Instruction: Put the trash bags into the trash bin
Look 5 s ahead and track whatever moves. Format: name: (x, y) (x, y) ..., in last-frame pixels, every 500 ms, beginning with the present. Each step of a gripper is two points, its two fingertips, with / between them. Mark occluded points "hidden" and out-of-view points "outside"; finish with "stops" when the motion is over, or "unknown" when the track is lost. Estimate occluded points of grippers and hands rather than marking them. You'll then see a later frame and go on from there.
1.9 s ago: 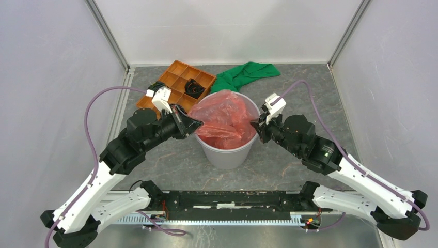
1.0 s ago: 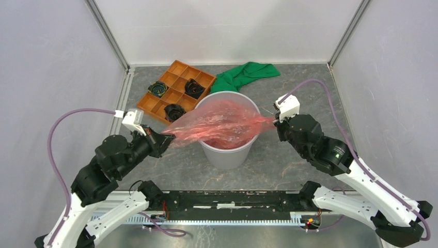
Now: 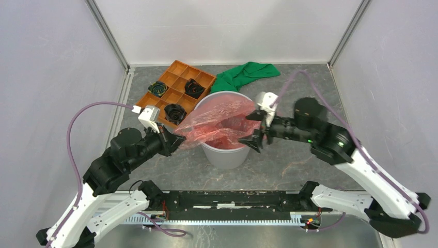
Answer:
red translucent trash bag: (220, 123) (223, 123) (225, 126) (227, 131) (227, 131) (226, 131) (224, 131) (223, 128) (223, 123) (225, 122) (225, 126)
robot's left gripper: (185, 136)/(185, 136) (184, 133)/(184, 133) (185, 130)/(188, 130) (181, 127)/(182, 127) (182, 132)/(183, 132) (178, 128)/(183, 127) (177, 125)/(183, 124) (179, 124)/(183, 123) (174, 114)/(179, 113) (183, 113)/(189, 111) (188, 123)/(193, 122)
robot's right gripper: (238, 138)/(245, 118) (230, 149)/(230, 146) (231, 160)/(231, 160) (233, 173)/(233, 170) (238, 172)/(241, 155) (262, 128)/(277, 113) (239, 115)/(251, 98) (234, 91)/(237, 88) (232, 82)/(234, 80) (239, 84)/(241, 82) (239, 93)/(241, 92)

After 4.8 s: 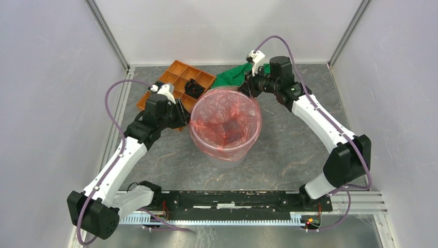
red translucent trash bag: (225, 124) (225, 129) (224, 130) stops
robot's left gripper: (187, 118)/(192, 117) (188, 125)/(193, 124) (187, 128)/(193, 126) (188, 131)/(193, 129) (191, 132)/(194, 131) (191, 132)/(193, 132) (192, 132)/(192, 132) (196, 137)/(196, 137) stops
robot's right gripper: (238, 89)/(240, 87) (243, 99)/(253, 93) (264, 101)/(281, 90) (260, 121)/(270, 114) (257, 124)/(264, 118) (261, 125)/(269, 119) (261, 125)/(267, 121) (256, 133)/(256, 133) (258, 136)/(259, 135) (272, 102)/(289, 96) (222, 125)/(225, 121)

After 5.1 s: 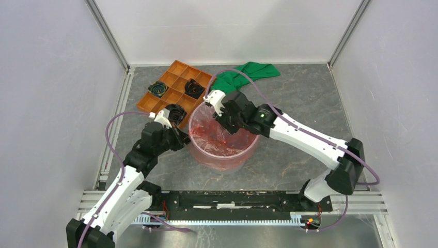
red translucent trash bag: (224, 133) (222, 133) (222, 133) (221, 132) (221, 132) (222, 133) (221, 134) (222, 134) (218, 134) (206, 136) (172, 141)
white round trash bin: (224, 134) (222, 134) (222, 134) (221, 133) (221, 133) (222, 134) (221, 134) (222, 134) (218, 134) (206, 136) (172, 142)
robot's left gripper: (193, 138)/(193, 138) (192, 134)/(192, 134) (192, 133)/(192, 133) (193, 133)/(193, 133) (193, 133)/(193, 133) (193, 134)/(193, 134) (186, 136)/(190, 134) (177, 136)/(184, 132) (151, 116)/(166, 112) (146, 117)/(164, 114) (143, 115)/(160, 114)
robot's right gripper: (224, 125)/(227, 122) (207, 121)/(215, 114) (214, 141)/(222, 131) (204, 140)/(214, 128) (216, 139)/(227, 126) (211, 150)/(221, 136) (213, 130)/(226, 115) (228, 119)/(245, 103) (287, 115)/(309, 114) (250, 141)/(264, 136) (205, 142)/(220, 136)

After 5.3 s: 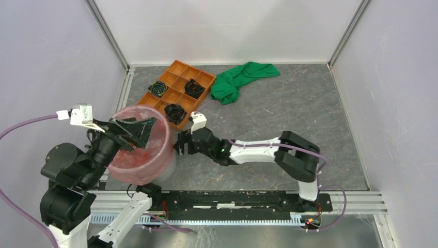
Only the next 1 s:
red translucent trash bag: (140, 145) (124, 145) (123, 147)
white round trash bin: (141, 146) (126, 146) (125, 149)
robot's left gripper: (137, 117)/(155, 116) (136, 118)/(154, 117) (142, 90)/(159, 89)
robot's right gripper: (175, 145)/(190, 139) (178, 145)/(193, 138) (238, 120)/(258, 108)

